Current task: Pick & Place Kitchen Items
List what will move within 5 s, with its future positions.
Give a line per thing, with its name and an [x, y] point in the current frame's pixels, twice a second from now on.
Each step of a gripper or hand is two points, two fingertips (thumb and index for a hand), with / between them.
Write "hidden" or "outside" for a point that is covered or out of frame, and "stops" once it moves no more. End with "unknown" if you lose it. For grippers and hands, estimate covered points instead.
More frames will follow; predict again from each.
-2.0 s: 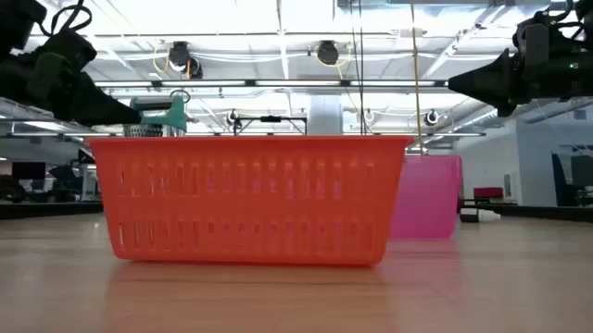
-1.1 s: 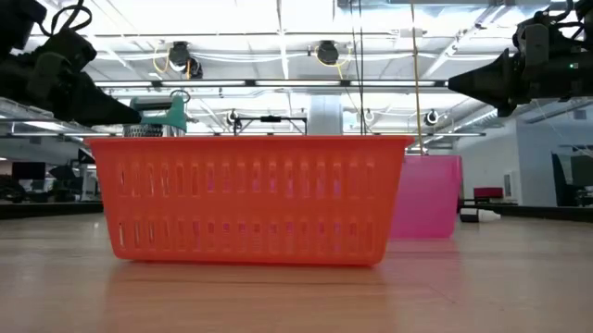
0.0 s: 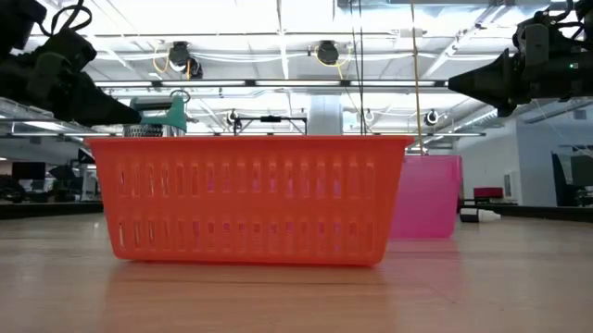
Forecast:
robot's left gripper: [142, 120]/[139, 116] [142, 120]/[139, 116] [142, 120]/[139, 116] [146, 108]/[142, 113] [149, 81]/[144, 79] [150, 64]/[146, 59] stops
robot's right gripper: [450, 92]/[450, 94] [450, 88]/[450, 91] [450, 82]/[450, 85] [446, 110]/[446, 112] [431, 139]/[440, 142] [414, 147]/[424, 150] [398, 162]/[410, 164] [391, 172]/[403, 172] stops

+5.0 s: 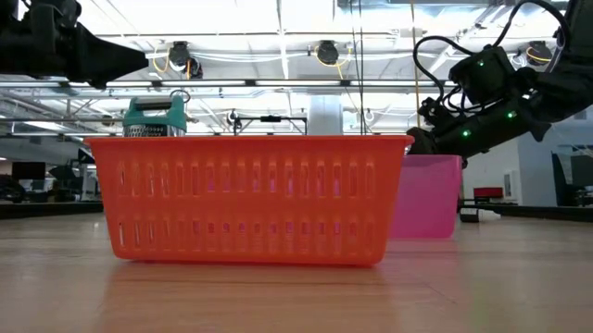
small dark bottle: hidden hidden [341, 126] [322, 129] hidden hidden hidden hidden hidden hidden hidden
robot's left gripper: [150, 62]/[146, 56] [150, 59]/[146, 52] [150, 60]/[146, 53] [150, 61]/[147, 55] [150, 63]/[147, 56] [153, 67]/[150, 61] [161, 62]/[160, 54] [212, 48]/[215, 44] [267, 72]/[268, 70] [287, 116]/[284, 119] [294, 143]/[290, 148]
robot's right gripper: [393, 170]/[399, 170] [376, 149]/[381, 151] [332, 113]/[336, 115] [315, 119]/[319, 122] [300, 150]/[304, 152] [301, 157]/[307, 157] [302, 121]/[309, 123] [308, 126]/[313, 128] [309, 126]/[313, 127] [341, 97]/[342, 101] [357, 104]/[356, 109]

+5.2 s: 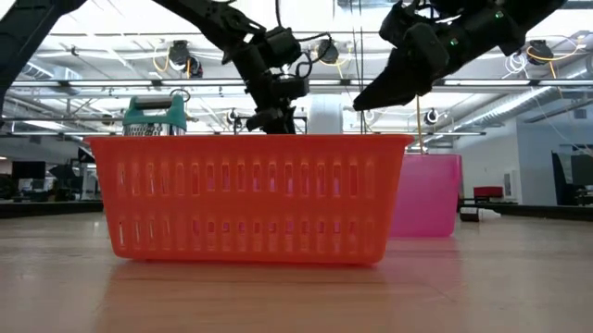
orange plastic basket: [248, 198] [248, 198] [248, 198] [248, 198] [248, 198] [248, 198] [248, 198] [246, 197] [240, 197] stops
human hand: outside outside outside [177, 18]/[214, 13] [222, 41]/[259, 30] [233, 65]/[270, 51] [197, 124]/[234, 106] [93, 181]/[137, 163] [19, 190]/[71, 175] [40, 159]/[87, 144] [44, 160]/[84, 145]
robot's left gripper: [297, 147]/[294, 152] [305, 168]/[302, 173] [306, 182]/[303, 188] [317, 182]/[313, 187] [312, 193]/[308, 197] [314, 195]/[310, 199] [311, 197]/[307, 201] [306, 200]/[305, 202] [291, 206]/[289, 207] stops

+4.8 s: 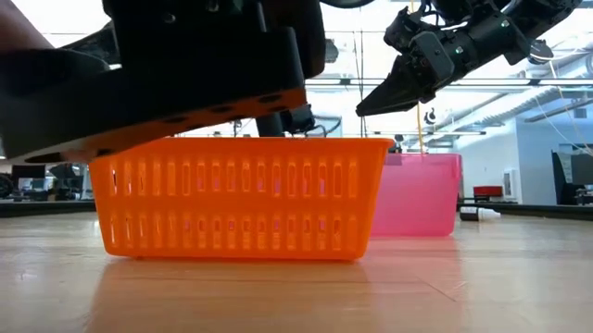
yellow squeeze bottle: hidden hidden hidden [307, 118] [300, 101] [292, 76] [291, 63] [292, 60] [292, 59] [298, 62] [301, 62]
human hand: [69, 157]/[107, 139] [6, 164]/[51, 155] outside outside outside outside outside outside outside outside outside
robot's left gripper: [286, 208]/[284, 212] [290, 208]/[289, 209] [284, 202]/[283, 203] [300, 141]/[301, 139] [300, 108]/[300, 106] [288, 76]/[288, 73] [292, 73]/[292, 70] [296, 64]/[296, 62] [295, 70]/[296, 68] [303, 76]/[303, 74] [304, 71]/[305, 69]
robot's right gripper: [358, 109]/[358, 113] [358, 109]/[358, 113] [358, 109]/[358, 113] [358, 109]/[358, 113] [352, 104]/[356, 107] [331, 46]/[334, 55] [314, 37]/[318, 49] [305, 35]/[310, 47] [301, 35]/[305, 48] [292, 21]/[297, 35] [292, 34]/[296, 40]

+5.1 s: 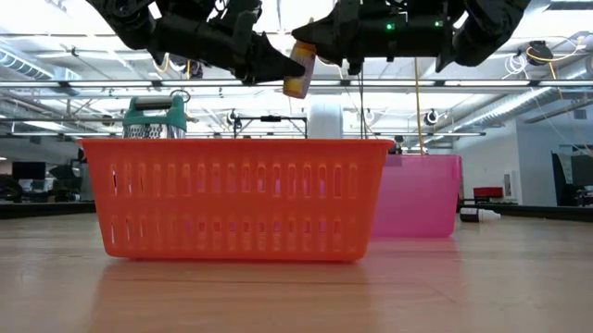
yellow squeeze bottle: [301, 62] [300, 68] [308, 96] [315, 115] [318, 141] hidden hidden hidden hidden hidden hidden
robot's left gripper: [304, 71]/[305, 69] [301, 78]/[303, 75] [280, 80]/[284, 77] [272, 89]/[275, 86] [274, 84]/[277, 80] stops
robot's right gripper: [292, 34]/[296, 41] [293, 46]/[296, 52] [295, 75]/[298, 80] [312, 91]/[315, 95] [306, 121]/[310, 125] [305, 145]/[310, 147] [306, 153]/[312, 156] [305, 150]/[311, 152] [319, 131]/[324, 133] [378, 146]/[383, 144] [425, 186]/[432, 180]

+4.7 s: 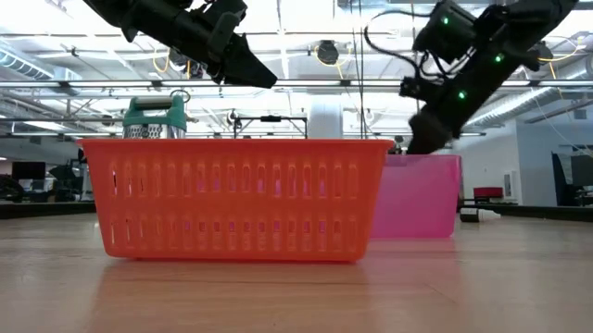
robot's right gripper: [404, 162]/[409, 158] [428, 192]/[435, 187] [428, 196]/[435, 193] [432, 209]/[439, 206] [436, 209]/[437, 209] [432, 206]/[435, 205] [420, 194]/[426, 195] [415, 196]/[424, 197] [413, 210]/[421, 211] [414, 212]/[417, 213] [390, 170]/[393, 171]

